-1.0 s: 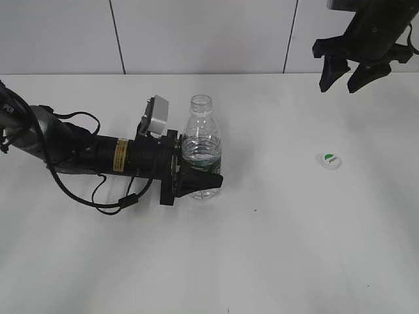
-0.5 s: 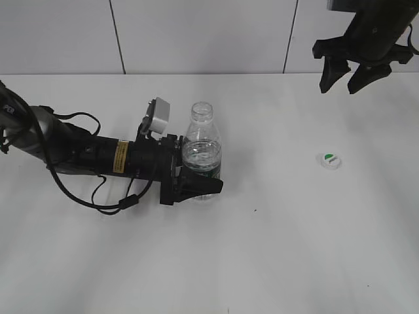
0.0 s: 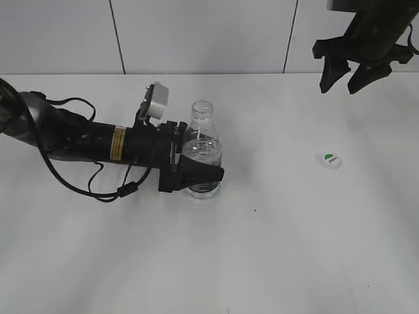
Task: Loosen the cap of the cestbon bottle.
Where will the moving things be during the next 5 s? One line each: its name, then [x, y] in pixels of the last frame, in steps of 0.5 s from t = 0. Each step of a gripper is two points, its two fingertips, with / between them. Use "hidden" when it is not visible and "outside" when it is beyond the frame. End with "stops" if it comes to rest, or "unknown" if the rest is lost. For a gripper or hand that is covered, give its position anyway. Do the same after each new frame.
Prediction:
robot's left gripper: [222, 153]/[224, 173] [224, 125]/[225, 147] [224, 92]/[225, 116] [199, 51]/[207, 77] outside/[116, 23] outside/[29, 38] [30, 90]/[61, 93] [2, 110]/[25, 113] outside outside outside
robot's right gripper: [324, 91]/[348, 91] [324, 91]/[348, 91] [324, 92]/[348, 92] [330, 81]/[354, 81] [325, 58]/[350, 59] [315, 55]/[340, 59] [331, 46]/[356, 48] [368, 59]/[398, 59] outside outside outside

